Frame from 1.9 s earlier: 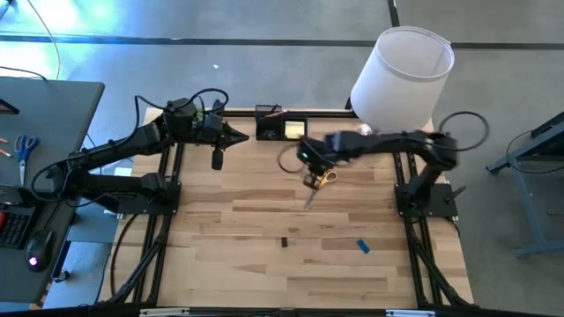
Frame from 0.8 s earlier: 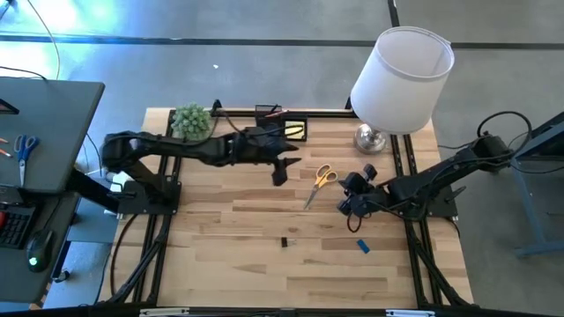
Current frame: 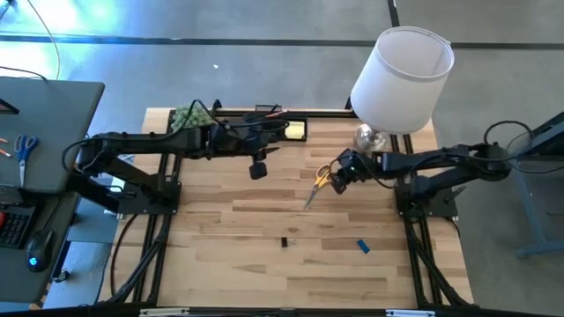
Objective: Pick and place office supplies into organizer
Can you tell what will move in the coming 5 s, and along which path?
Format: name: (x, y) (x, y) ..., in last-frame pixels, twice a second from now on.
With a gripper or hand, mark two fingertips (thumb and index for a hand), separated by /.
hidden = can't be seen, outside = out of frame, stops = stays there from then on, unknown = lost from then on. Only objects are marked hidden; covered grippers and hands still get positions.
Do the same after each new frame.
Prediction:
yellow-handled scissors: (321, 182) (321, 182) (320, 182) hidden (310, 150) (302, 153) (299, 151) (293, 152) (285, 153) (281, 154) (276, 154)
robot's left gripper: (278, 142)/(279, 148) (273, 144)/(273, 144) (260, 137)/(260, 137) (259, 138)/(259, 138) (264, 155)/(264, 155) (279, 156)/(277, 162) (288, 146)/(290, 159) (290, 146)/(292, 156) (289, 145)/(291, 154) (289, 152)/(289, 154) (279, 152)/(279, 153)
robot's right gripper: (334, 175)/(337, 171) (333, 176)/(336, 172) (333, 177)/(335, 175) (328, 160)/(328, 160) (325, 136)/(325, 136) (314, 141)/(314, 141) (313, 135)/(313, 135) (307, 136)/(307, 136) (297, 138)/(297, 138) (292, 144)/(293, 142) (286, 159)/(288, 153)

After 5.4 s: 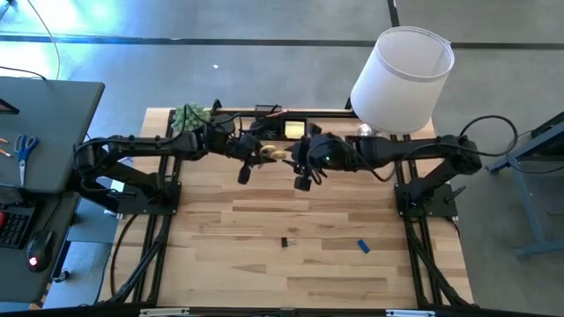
yellow-handled scissors: (272, 154) (273, 151) (273, 149) (272, 125) (269, 102) (260, 98) (263, 93) (263, 93) (265, 95) (269, 100) (270, 103)
robot's left gripper: (277, 159)/(277, 161) (277, 160)/(277, 161) (277, 153)/(276, 158) (253, 135)/(254, 144) (255, 140)/(255, 148) (255, 143)/(255, 149) (255, 143)/(255, 149) (255, 143)/(255, 150) (255, 144)/(255, 150) (249, 144)/(249, 150) (246, 143)/(246, 149)
robot's right gripper: (283, 158)/(285, 149) (281, 159)/(282, 153) (281, 153)/(281, 152) (286, 131)/(287, 130) (277, 104)/(278, 103) (269, 99)/(269, 98) (273, 94)/(273, 93) (275, 98)/(275, 97) (276, 92)/(276, 92) (279, 102)/(279, 101) (276, 105)/(276, 104)

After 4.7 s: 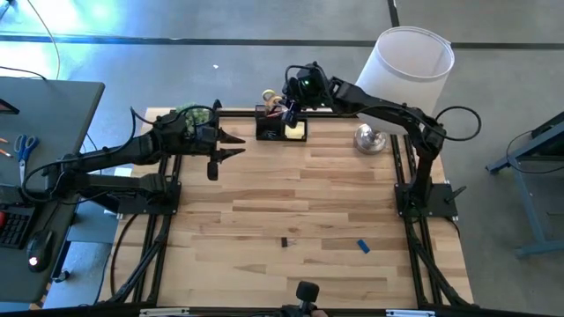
human hand: (311, 314)/(317, 311) (307, 312)/(312, 298) (308, 314)/(315, 302) outside outside outside outside outside outside outside outside
robot's left gripper: (245, 142)/(245, 149) (246, 143)/(246, 149) (246, 142)/(246, 149) (246, 143)/(246, 149) (246, 143)/(246, 150) (245, 144)/(245, 150) (249, 150)/(248, 156) (259, 164)/(258, 170) (261, 184)/(259, 191) stops
robot's right gripper: (279, 102)/(280, 102) (277, 104)/(278, 102) (278, 109)/(279, 105) (279, 108)/(283, 100) (284, 141)/(285, 135) (304, 166)/(305, 162) (311, 201)/(311, 197) (302, 223)/(302, 216) (283, 251)/(283, 238) stops

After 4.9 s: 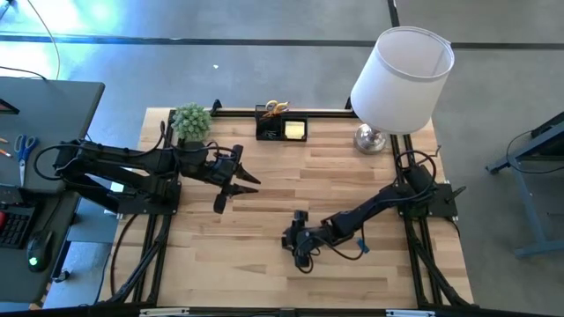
black binder clip: (286, 242) (285, 241) (284, 241) (279, 232) (270, 209) (265, 152) (264, 130) stops
robot's left gripper: (261, 184)/(259, 191) (261, 184)/(259, 191) (261, 184)/(259, 191) (261, 184)/(259, 191) (251, 182)/(249, 188) (244, 181)/(242, 188) stops
robot's right gripper: (284, 248)/(284, 234) (283, 246)/(283, 236) (282, 247)/(282, 237) (283, 247)/(282, 239) (269, 213)/(270, 205) (259, 143)/(261, 135) (262, 133)/(264, 125) (262, 127)/(265, 119) (264, 132)/(267, 121) (280, 153)/(283, 142) (313, 193)/(316, 184)

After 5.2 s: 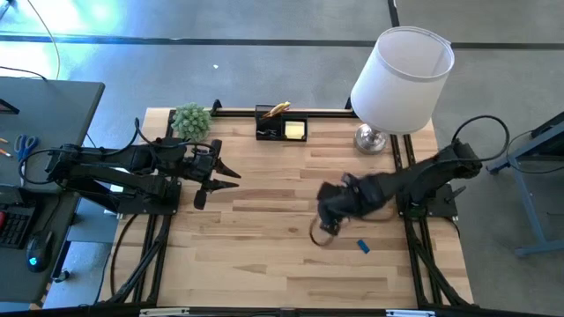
small blue eraser: (363, 246) hidden hidden (363, 246) (363, 246) hidden hidden hidden hidden (351, 258) hidden
robot's right gripper: (325, 209)/(329, 200) (346, 233)/(351, 226) (361, 250)/(367, 243) (364, 250)/(371, 244) (363, 252)/(370, 245) (362, 252)/(366, 249) (360, 247)/(361, 245) (360, 251)/(363, 247) (361, 257)/(367, 248) (363, 254)/(364, 253) (355, 247)/(355, 247)

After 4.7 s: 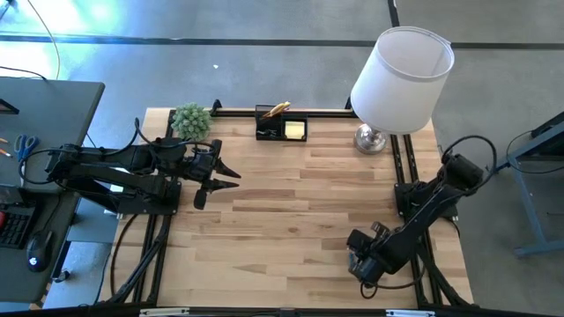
robot's right gripper: (359, 250)/(359, 250) (348, 256)/(350, 253) (349, 264)/(355, 256) (345, 263)/(349, 259) (339, 253)/(339, 252) (282, 171)/(282, 171) (269, 129)/(269, 129) (268, 128)/(269, 127) (272, 131)/(273, 125) (270, 129)/(271, 123) (274, 132)/(275, 126)

